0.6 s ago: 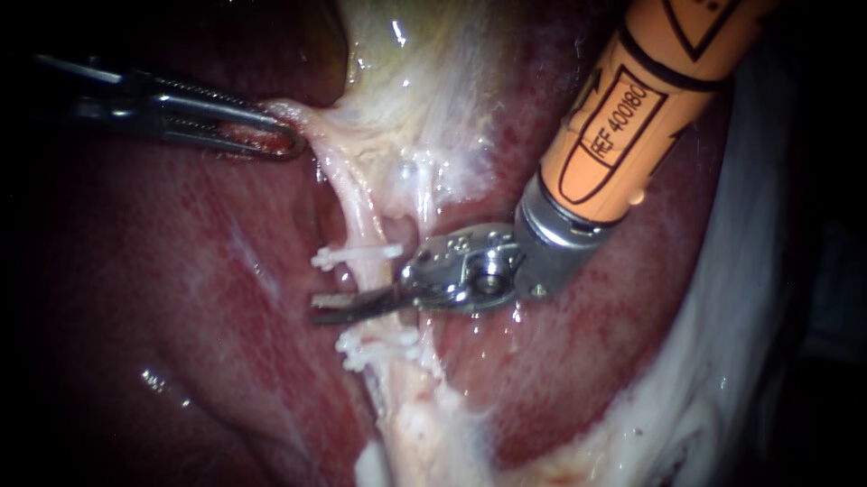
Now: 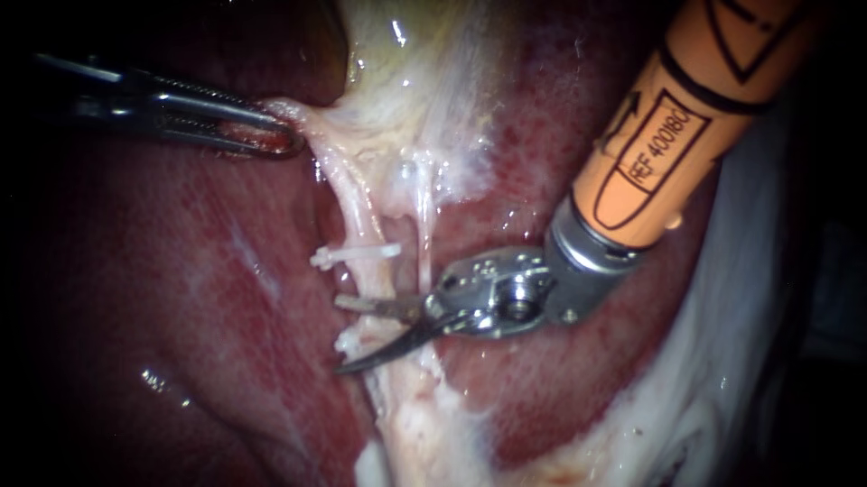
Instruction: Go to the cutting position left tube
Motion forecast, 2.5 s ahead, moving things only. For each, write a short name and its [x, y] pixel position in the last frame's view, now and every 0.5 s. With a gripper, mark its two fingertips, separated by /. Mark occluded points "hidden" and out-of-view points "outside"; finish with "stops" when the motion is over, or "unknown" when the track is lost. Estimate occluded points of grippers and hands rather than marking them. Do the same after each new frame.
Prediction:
right gripper: [336, 300]/[336, 371] [410, 294]/[413, 364] [415, 267]/[411, 330] [381, 272]/[376, 332] [330, 279]/[330, 340] [293, 287]/[302, 342]

